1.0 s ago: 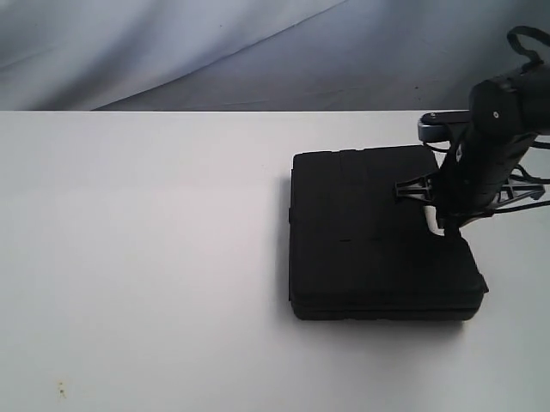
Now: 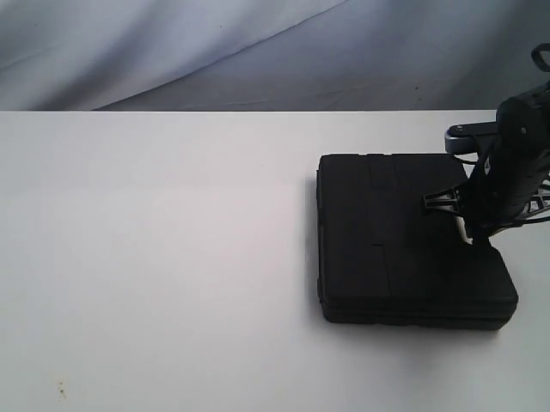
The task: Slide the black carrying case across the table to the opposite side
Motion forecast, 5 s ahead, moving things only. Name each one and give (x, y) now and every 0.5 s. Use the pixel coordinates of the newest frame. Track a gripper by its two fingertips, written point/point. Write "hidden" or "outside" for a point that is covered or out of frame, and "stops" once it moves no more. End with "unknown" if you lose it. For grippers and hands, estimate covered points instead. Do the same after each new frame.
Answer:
robot's right gripper: (470, 232)/(484, 232) (471, 232)/(485, 231) (480, 231)/(493, 231) (479, 231)/(493, 230) (477, 234)/(491, 233) (480, 233)/(493, 232) (481, 199)/(502, 198) (536, 44)/(539, 43) outside outside outside

